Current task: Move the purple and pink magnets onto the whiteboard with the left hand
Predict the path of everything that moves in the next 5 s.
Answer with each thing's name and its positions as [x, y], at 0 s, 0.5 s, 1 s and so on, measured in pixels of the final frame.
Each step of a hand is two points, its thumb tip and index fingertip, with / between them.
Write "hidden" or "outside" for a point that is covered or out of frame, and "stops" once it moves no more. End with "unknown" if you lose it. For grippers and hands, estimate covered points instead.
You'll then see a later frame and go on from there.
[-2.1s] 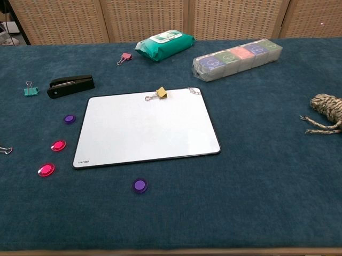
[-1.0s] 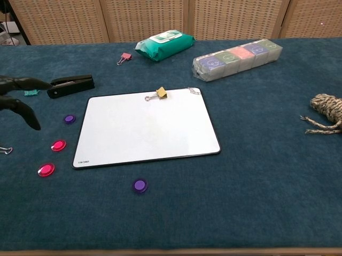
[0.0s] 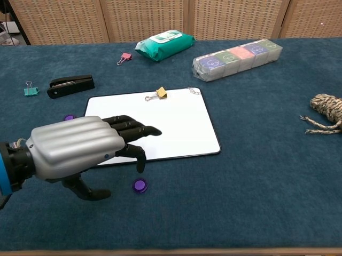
purple round magnet: [140, 186] [140, 186] [141, 185] [142, 183] [142, 181] [141, 179] [139, 171] [127, 142] [115, 113] [104, 101] [92, 96]
silver and black robot hand: [110, 194]/[140, 171] [127, 197]/[156, 177] [137, 197]/[162, 179] [140, 194]/[161, 180] [138, 192]/[153, 180] [135, 188]/[150, 178] [134, 180]/[149, 170] [123, 150]/[137, 141] [113, 119]/[124, 112] [102, 107]/[112, 99] [89, 101]/[99, 94]

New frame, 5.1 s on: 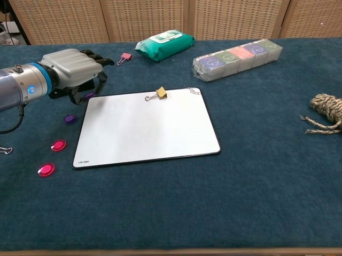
purple round magnet: [69, 119] [69, 119] [69, 119] [69, 119] [69, 119] [69, 119] [69, 120] [68, 119] [78, 109] [92, 105] [103, 106]
silver and black robot hand: [86, 100]/[97, 93] [87, 104]/[96, 97] [91, 106]/[108, 88] [66, 111]/[83, 95] [56, 122]/[72, 106] [60, 126]/[75, 112] [62, 126]/[75, 116] [62, 125]/[74, 115] [73, 115]/[84, 105] [88, 111]/[98, 101] [99, 113]/[107, 102]

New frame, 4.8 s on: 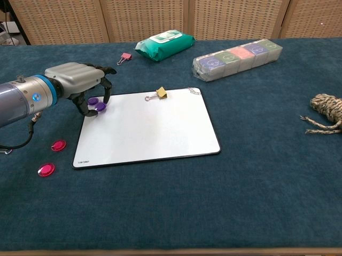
purple round magnet: [100, 107] [106, 106] stops
pink round magnet: [58, 145] [58, 145] [58, 145] [58, 145] [58, 145] [58, 145] [58, 145] [57, 146] [56, 147] [59, 134] [90, 114]
silver and black robot hand: [97, 113]/[105, 102] [102, 113]/[110, 102] [104, 111]/[118, 96] [73, 119]/[91, 102] [48, 135]/[68, 118] [44, 149]/[63, 132] [50, 153]/[67, 139] [53, 154]/[66, 143] [52, 155]/[64, 143] [56, 143]/[67, 133] [88, 122]/[98, 112]

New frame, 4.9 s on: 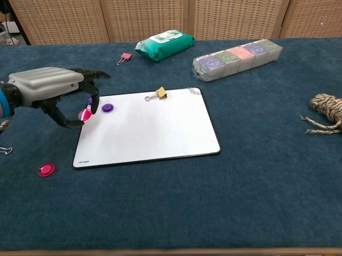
pink round magnet: [85, 115] [109, 110] [120, 112] [125, 112] [124, 113] stops
silver and black robot hand: [83, 123]/[93, 113] [108, 118]/[116, 109] [119, 119]/[126, 110] [124, 119]/[132, 111] [124, 119]/[131, 111] [122, 119]/[129, 109] [119, 116]/[129, 104] [99, 110]/[114, 94] [48, 137]/[69, 116] [11, 164]/[37, 141] [21, 176]/[47, 154]

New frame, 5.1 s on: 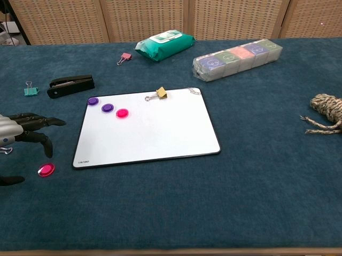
pink round magnet: [46, 170] [46, 170] [43, 172] [42, 172] [56, 150] [104, 122] [136, 117] [144, 115] [143, 116] [142, 117] [140, 118]
silver and black robot hand: [24, 179]/[49, 156] [30, 182]/[55, 161] [37, 179]/[53, 167] [36, 180]/[49, 165] [50, 158]/[63, 145] [100, 130]/[110, 117] [134, 124]/[141, 112] [142, 123]/[149, 111] [141, 124]/[148, 112] [140, 123]/[146, 112] [137, 124]/[144, 113]

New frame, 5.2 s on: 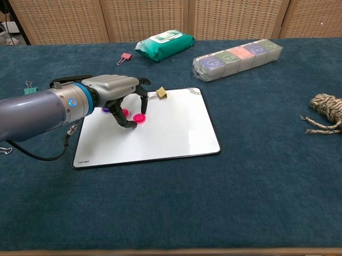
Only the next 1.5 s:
silver and black robot hand: [136, 124]/[143, 113] [131, 119]/[145, 96] [96, 80]/[117, 41] [16, 10]/[29, 0]

